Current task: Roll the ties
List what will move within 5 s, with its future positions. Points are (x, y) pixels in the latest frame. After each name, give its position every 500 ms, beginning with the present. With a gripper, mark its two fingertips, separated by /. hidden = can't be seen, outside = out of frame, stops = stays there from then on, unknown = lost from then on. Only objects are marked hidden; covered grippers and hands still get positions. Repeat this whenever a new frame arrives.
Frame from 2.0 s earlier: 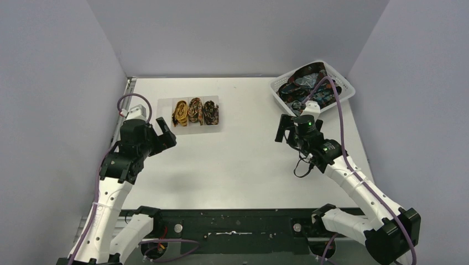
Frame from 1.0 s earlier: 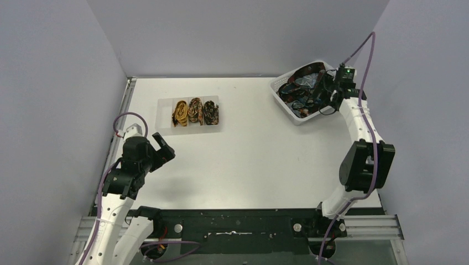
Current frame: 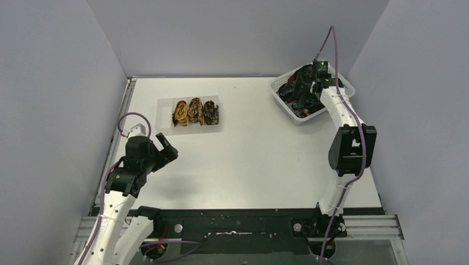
dark floral tie: (305, 89) (305, 89) (305, 88) (306, 86) (311, 74) (274, 101) (252, 154) (241, 170) (241, 169) (247, 167) (251, 166)
robot's left gripper: (156, 162)/(176, 150) (157, 162)/(176, 150) (157, 162)/(176, 150) (157, 162)/(176, 150) (156, 162)/(176, 150) (157, 162)/(177, 150) (158, 163)/(177, 151) (175, 169)/(191, 159) (191, 175)/(206, 167) (211, 180)/(221, 178) (247, 190)/(255, 191)
robot's right gripper: (297, 96)/(316, 100) (301, 95)/(316, 101) (298, 100)/(309, 105) (305, 91)/(307, 92) (314, 67)/(316, 67) (284, 77)/(286, 77) (233, 169)/(234, 168) (223, 169)/(238, 160) (272, 154)/(291, 158) (263, 159)/(279, 164) (258, 143)/(261, 143)

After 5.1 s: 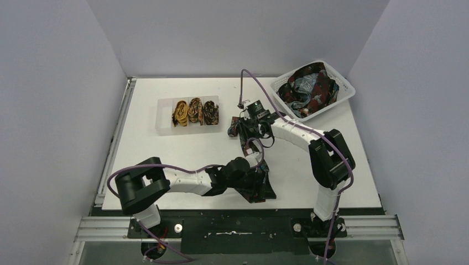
dark floral tie: (251, 165) (251, 166) (250, 166) (256, 156) (277, 149) (278, 150) (277, 149) (269, 142) (258, 145) (251, 158) (238, 159)
robot's left gripper: (263, 192)/(275, 195) (219, 163)/(235, 161) (193, 169)/(211, 162) (194, 171)/(212, 165) (229, 144)/(248, 147) (250, 135)/(265, 138) (256, 139)/(258, 139) (243, 136)/(245, 136) (226, 159)/(228, 159) (197, 160)/(205, 158) (177, 167)/(197, 158)
robot's right gripper: (244, 140)/(251, 137) (260, 145)/(279, 146) (247, 176)/(266, 180) (273, 166)/(276, 166) (288, 159)/(291, 160) (288, 160)/(290, 160) (287, 160)/(290, 160) (277, 147)/(280, 146) (278, 148)/(288, 146) (278, 143)/(300, 144) (259, 158)/(279, 159)

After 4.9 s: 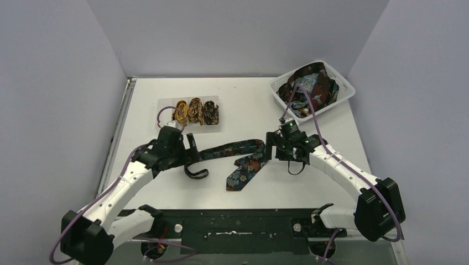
dark floral tie: (238, 159) (238, 159) (238, 159) (238, 159) (238, 158) (236, 159) (236, 159) (241, 149) (248, 148) (256, 150) (258, 150)
robot's left gripper: (179, 163)/(200, 156) (182, 185)/(200, 173) (190, 186)/(201, 169) (198, 177)/(203, 168) (192, 174)/(193, 173) (182, 179)/(183, 178) (182, 180)/(183, 179) (183, 181)/(184, 180) (190, 179)/(192, 178) stops
robot's right gripper: (265, 157)/(286, 158) (258, 159)/(279, 161) (257, 159)/(278, 159) (258, 158)/(279, 158) (252, 154)/(274, 155) (224, 171)/(240, 167) (228, 190)/(234, 187) (266, 153)/(268, 153) (328, 150)/(331, 153) (291, 139)/(306, 145) (249, 166)/(259, 163)

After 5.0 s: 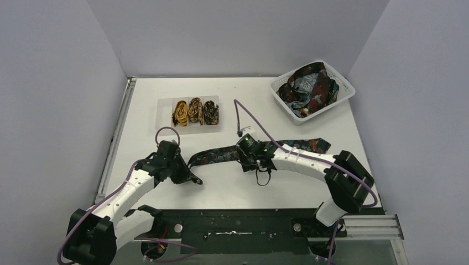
dark floral tie: (258, 150) (258, 150) (258, 150) (254, 150) (254, 150) (255, 150) (257, 150) (259, 151) (260, 155) (263, 156) (268, 156)
robot's left gripper: (193, 178)/(194, 177) (193, 174)/(194, 173) (193, 175)/(194, 174) (192, 177)/(193, 176) (188, 178)/(193, 174) (160, 165)/(171, 152) (163, 177)/(173, 162) (160, 179)/(169, 163) (162, 178)/(172, 163) (173, 177)/(182, 164) (173, 176)/(183, 163)
robot's right gripper: (246, 166)/(255, 162) (250, 165)/(258, 161) (255, 162)/(256, 162) (280, 141)/(281, 141) (295, 131)/(308, 134) (232, 155)/(244, 148) (206, 174)/(207, 153) (192, 173)/(186, 153) (198, 174)/(197, 171) (215, 180)/(216, 179) (208, 163)/(217, 158)

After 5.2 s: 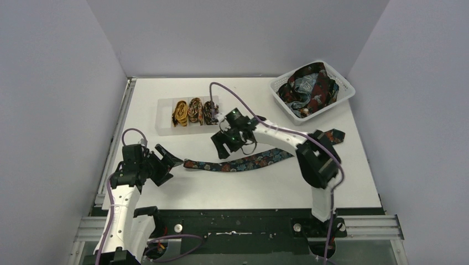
robot's left gripper: (173, 174)/(183, 161) (179, 171)/(191, 160) (178, 170)/(190, 163) (182, 164)/(193, 159) (182, 163)/(193, 159) (184, 165)/(192, 162) (187, 165)/(188, 165) (182, 165)/(183, 164) (177, 171)/(177, 170) (175, 172)/(175, 171) (170, 170)/(175, 165)
robot's right gripper: (220, 157)/(232, 148) (279, 146)/(299, 149) (283, 151)/(301, 156) (284, 146)/(301, 151) (283, 147)/(300, 152) (282, 149)/(299, 153) (282, 149)/(299, 154) (259, 151)/(277, 144) (241, 171)/(245, 150) (236, 170)/(235, 150) (234, 167)/(233, 156)

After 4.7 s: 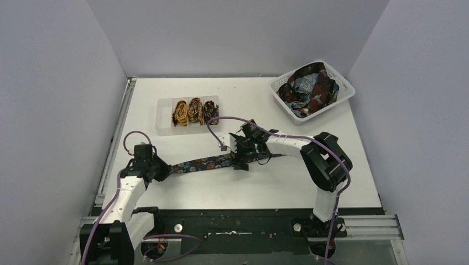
robot's left gripper: (173, 171)/(174, 169) (169, 170)/(175, 163) (166, 170)/(174, 161) (164, 168)/(172, 158) (163, 169)/(171, 159) (164, 169)/(171, 159) (169, 175)/(175, 165) (170, 177)/(176, 166) (170, 172)/(176, 163) stops
robot's right gripper: (234, 168)/(234, 150) (235, 167)/(234, 159) (235, 173)/(237, 156) (211, 176)/(210, 157) (207, 173)/(206, 165) (210, 177)/(207, 161) (196, 176)/(195, 162) (192, 176)/(191, 163) (224, 151)/(235, 132) (303, 136)/(318, 142) (312, 134)/(324, 144)

